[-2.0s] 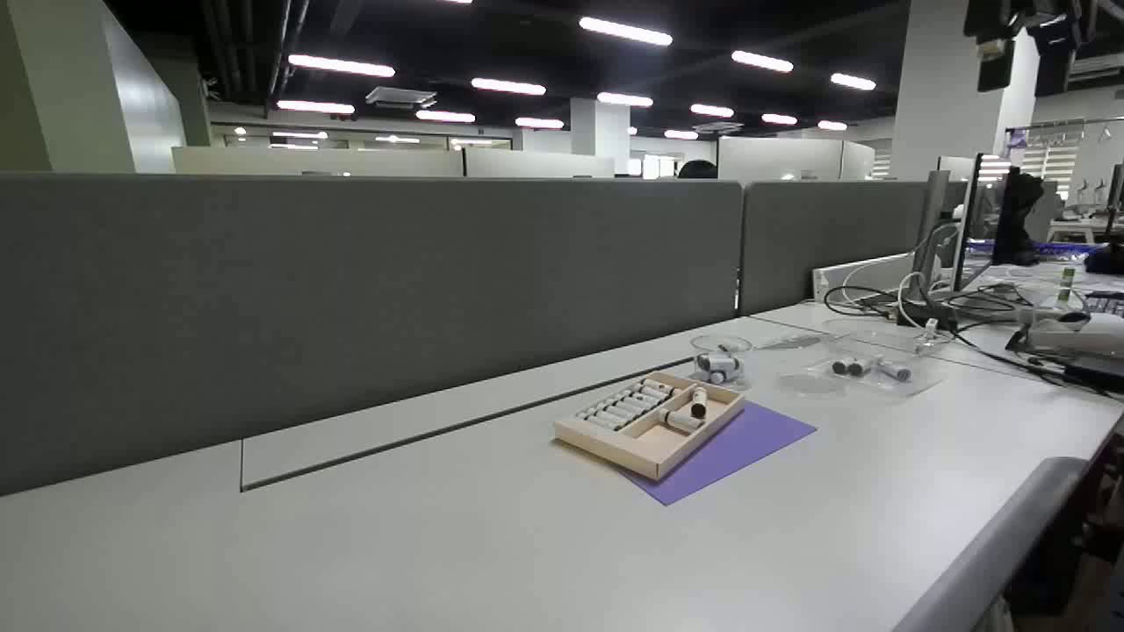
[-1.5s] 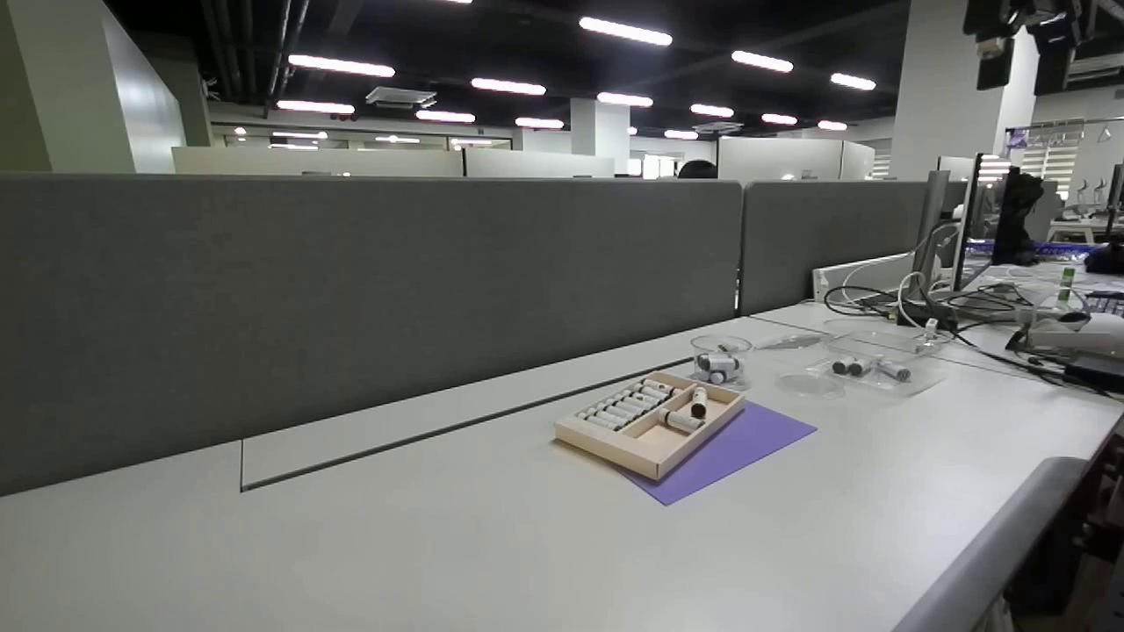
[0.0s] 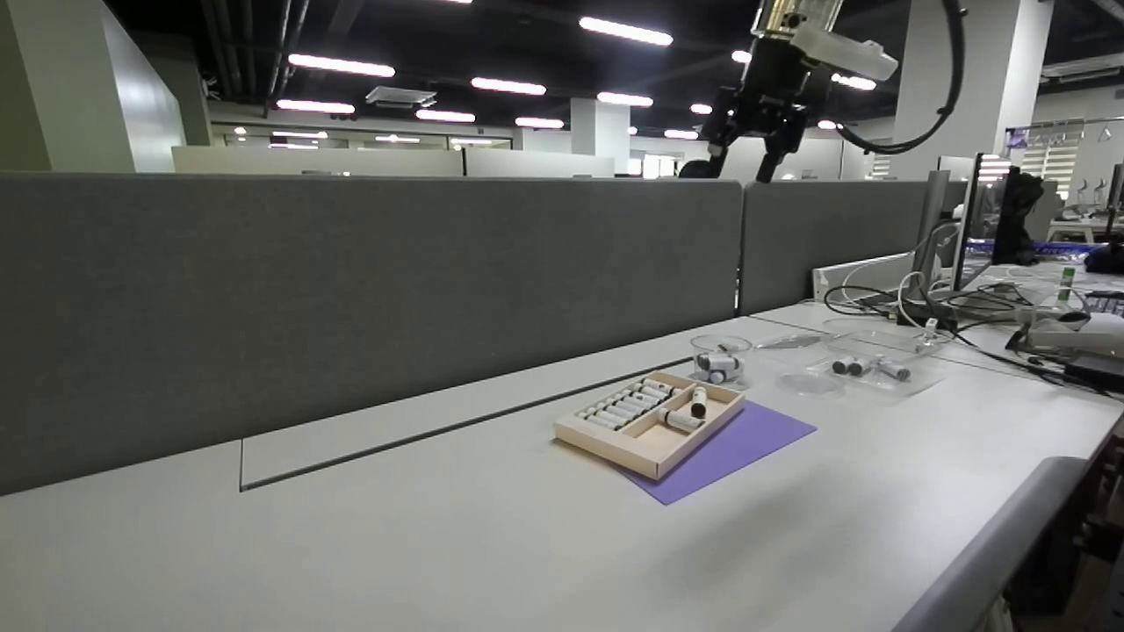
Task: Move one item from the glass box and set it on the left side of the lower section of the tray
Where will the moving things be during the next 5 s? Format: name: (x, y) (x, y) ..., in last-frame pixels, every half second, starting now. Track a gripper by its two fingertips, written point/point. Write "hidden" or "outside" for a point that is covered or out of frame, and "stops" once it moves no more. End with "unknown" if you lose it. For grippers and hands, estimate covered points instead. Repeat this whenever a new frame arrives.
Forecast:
gripper: (760, 180)/(715, 174) (743, 186)/(698, 182) (742, 194)/(698, 189) (737, 253)/(696, 255) (741, 265)/(709, 271) (817, 257)/(787, 268) (852, 248)/(819, 260) (859, 258)/(825, 270) (897, 282)/(877, 303) (896, 295)/(883, 317) (895, 296)/(882, 318)

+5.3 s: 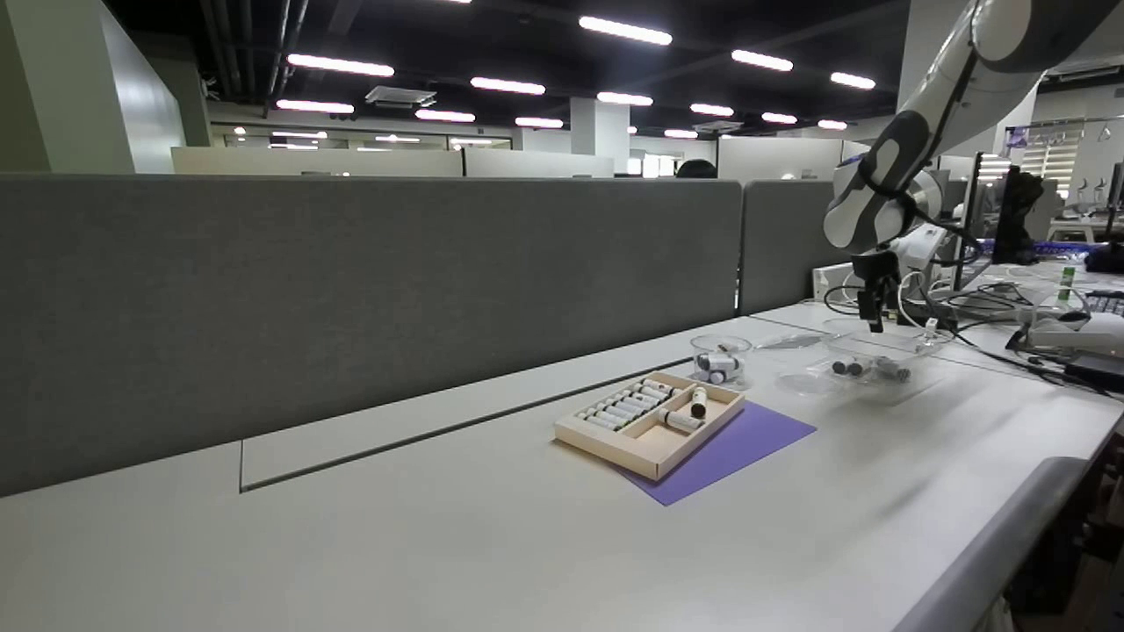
white glue stick with gray cap: (892, 369) (892, 369) (892, 369) (892, 369) (890, 369) (896, 364) (891, 336) (833, 305) (795, 307) (764, 319) (736, 332)
gripper: (891, 306)/(878, 328) (890, 328)/(876, 350) (895, 344)/(883, 366) (896, 356)/(883, 375) (890, 366)/(884, 374) (896, 369)/(893, 372) (888, 339)/(886, 342) (837, 306)/(835, 310) (762, 308)/(762, 313) (728, 335)/(729, 341) (734, 334)/(735, 339)

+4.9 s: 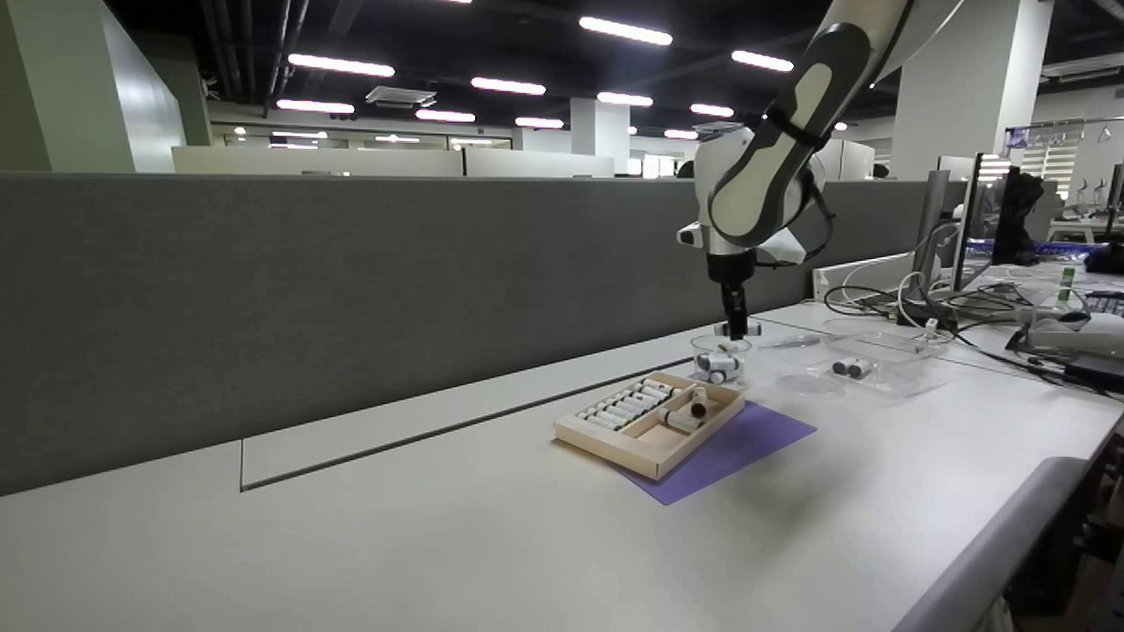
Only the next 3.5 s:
white glue stick with gray cap: (738, 328) (723, 360) (701, 386) (684, 401) (681, 405) (677, 410) (666, 420) (657, 428)
gripper: (734, 334)/(736, 339) (729, 354)/(731, 360) (699, 396)/(699, 402) (684, 408)/(683, 414) (683, 413)/(681, 418) (683, 412)/(680, 418) (677, 416)/(674, 422) (660, 440)/(658, 446)

